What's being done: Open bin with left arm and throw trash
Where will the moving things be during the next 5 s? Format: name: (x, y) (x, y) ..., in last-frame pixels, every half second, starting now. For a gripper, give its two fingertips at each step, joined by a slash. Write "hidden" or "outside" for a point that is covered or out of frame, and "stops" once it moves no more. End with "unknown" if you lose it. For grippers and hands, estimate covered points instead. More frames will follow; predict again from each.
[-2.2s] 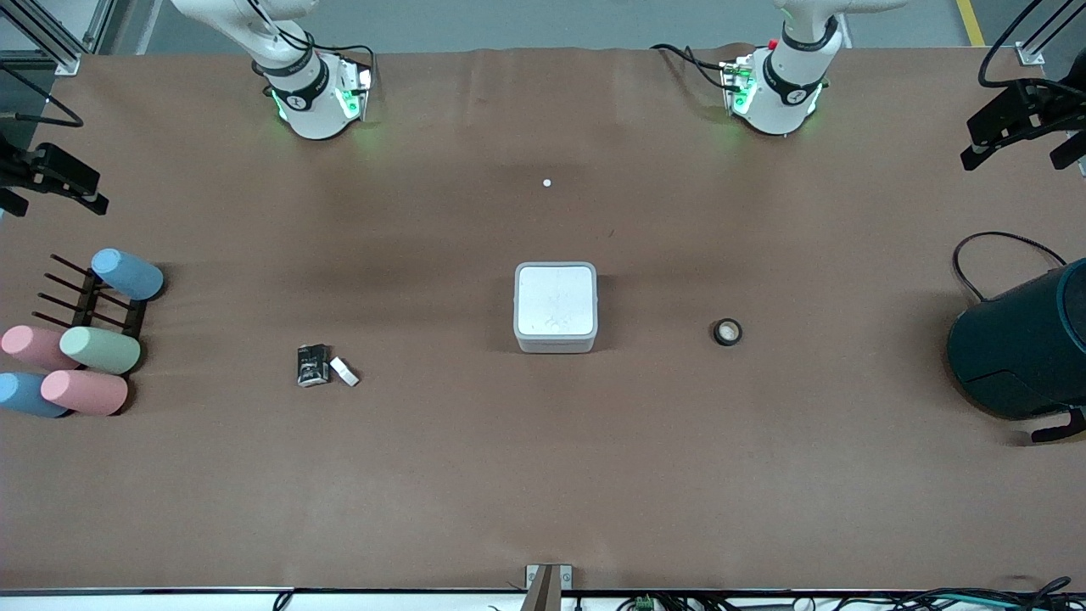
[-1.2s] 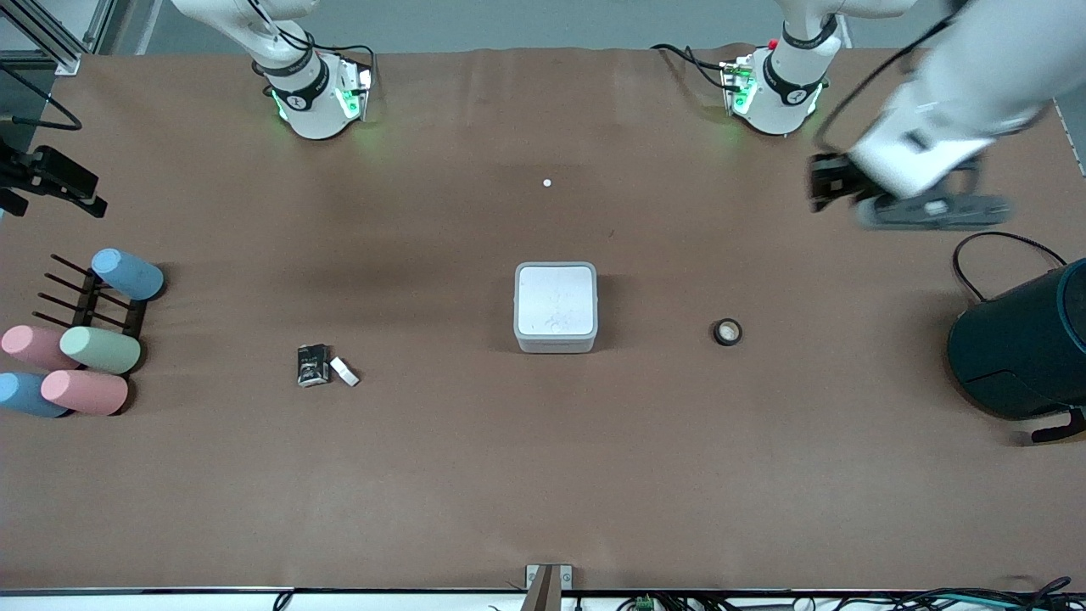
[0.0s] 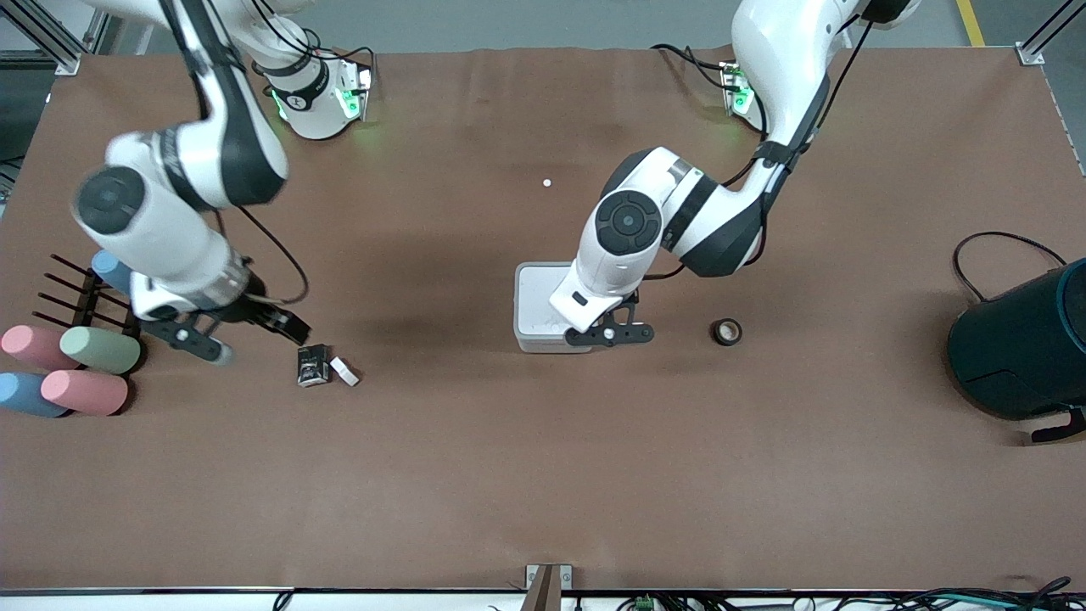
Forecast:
robot's left gripper: (590, 311)/(591, 311) (568, 317)/(568, 317) (560, 323)/(561, 323) (579, 305)/(582, 304) (656, 308)/(685, 308) (684, 332)/(738, 333) (702, 340)/(751, 342) (719, 347)/(765, 349) (702, 341)/(746, 342) (705, 337)/(747, 338) (717, 331)/(742, 331)
robot's right gripper: (255, 320)/(301, 340) (323, 351)/(359, 377) (334, 368)/(364, 392) (335, 368)/(361, 387) (332, 366)/(358, 383) (340, 371)/(357, 382) (344, 373)/(356, 380) (349, 377)/(352, 378) (352, 378)/(354, 379) (419, 361)/(422, 362) (519, 316)/(522, 317)

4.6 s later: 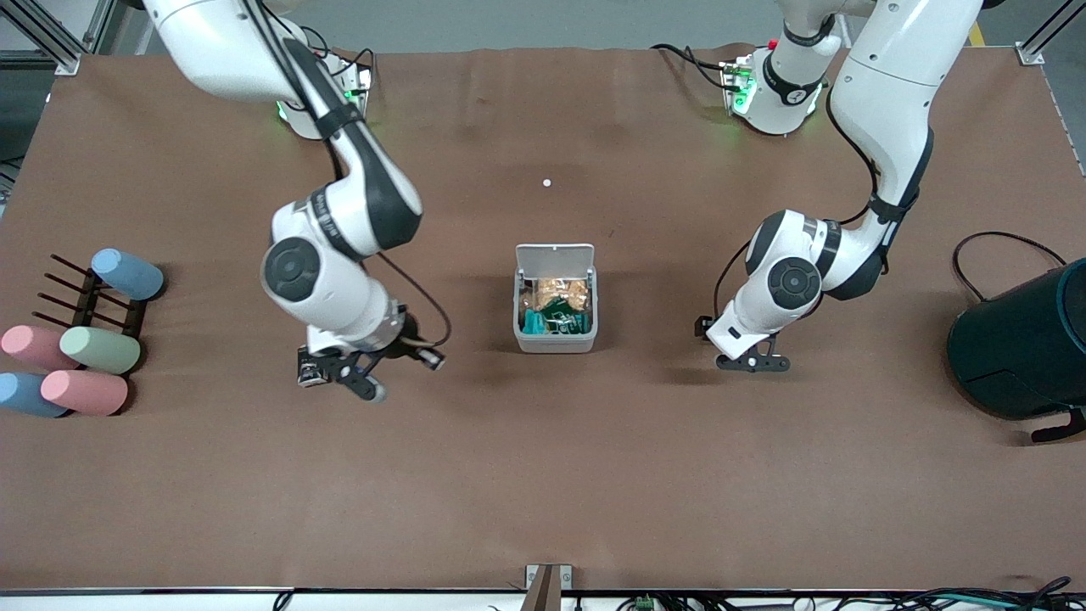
robot's left gripper: (706, 336)/(745, 338) (718, 330)/(744, 330) (705, 319)/(733, 321) (677, 319)/(705, 321) (595, 309)/(625, 308) (556, 295)/(584, 292) (559, 299)/(587, 296) (546, 308)/(595, 302) (609, 307)/(664, 298) (771, 267)/(837, 262) (861, 235)/(934, 234)
robot's right gripper: (436, 356)/(438, 358) (531, 310)/(534, 312) (545, 303)/(556, 309) (483, 313)/(527, 329) (387, 351)/(437, 353) (300, 383)/(348, 375) (282, 377)/(327, 368) (285, 375)/(326, 367) (284, 376)/(320, 370) (292, 376)/(326, 370) (306, 374)/(318, 372)

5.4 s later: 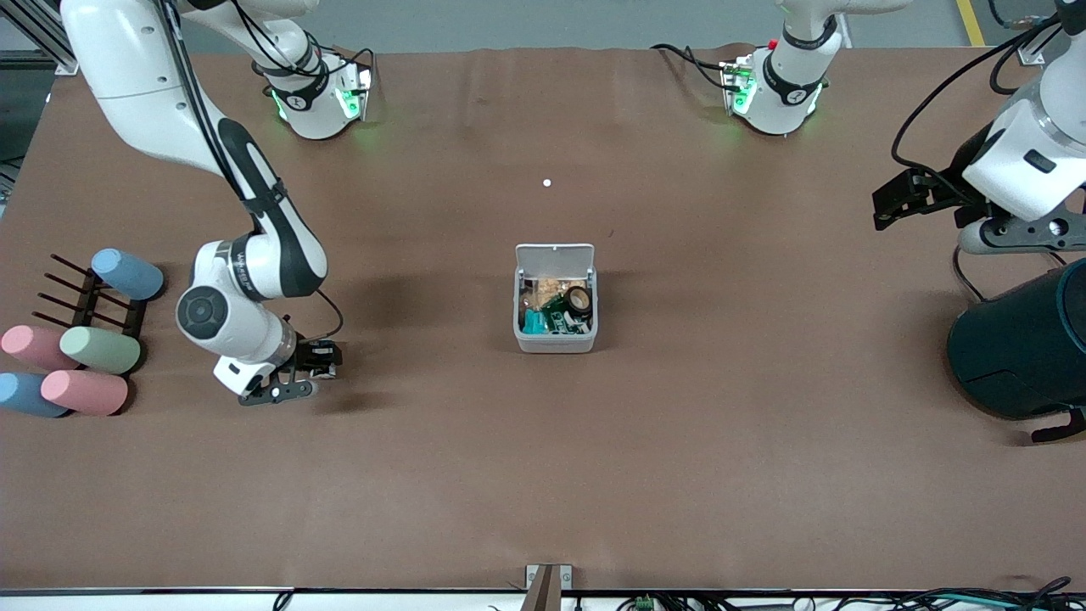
small black packet: (319, 362) (366, 357) (463, 333) (529, 312) (544, 309) stops
robot's left gripper: (879, 224)/(954, 222) (926, 232)/(998, 223) (944, 238)/(1014, 228) (958, 205)/(1031, 197) (950, 208)/(1021, 200) (942, 218)/(1012, 210) stops
robot's right gripper: (314, 369)/(325, 367) (346, 368)/(357, 367) (460, 346)/(471, 348) (537, 307)/(548, 310) (534, 315)/(545, 317) (529, 311)/(555, 317) (526, 306)/(556, 313) (490, 316)/(533, 326) (390, 366)/(440, 367) (245, 395)/(298, 388) (134, 336)/(197, 331)

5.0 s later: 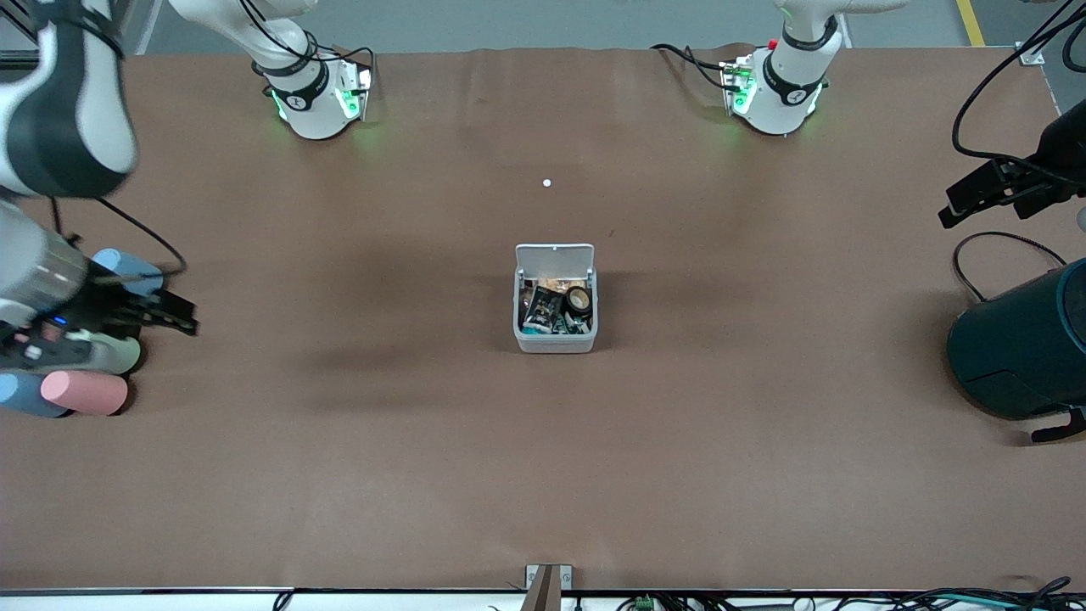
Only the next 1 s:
robot's right gripper: (136, 336)/(199, 332) (13, 266)/(85, 269) outside/(65, 233)

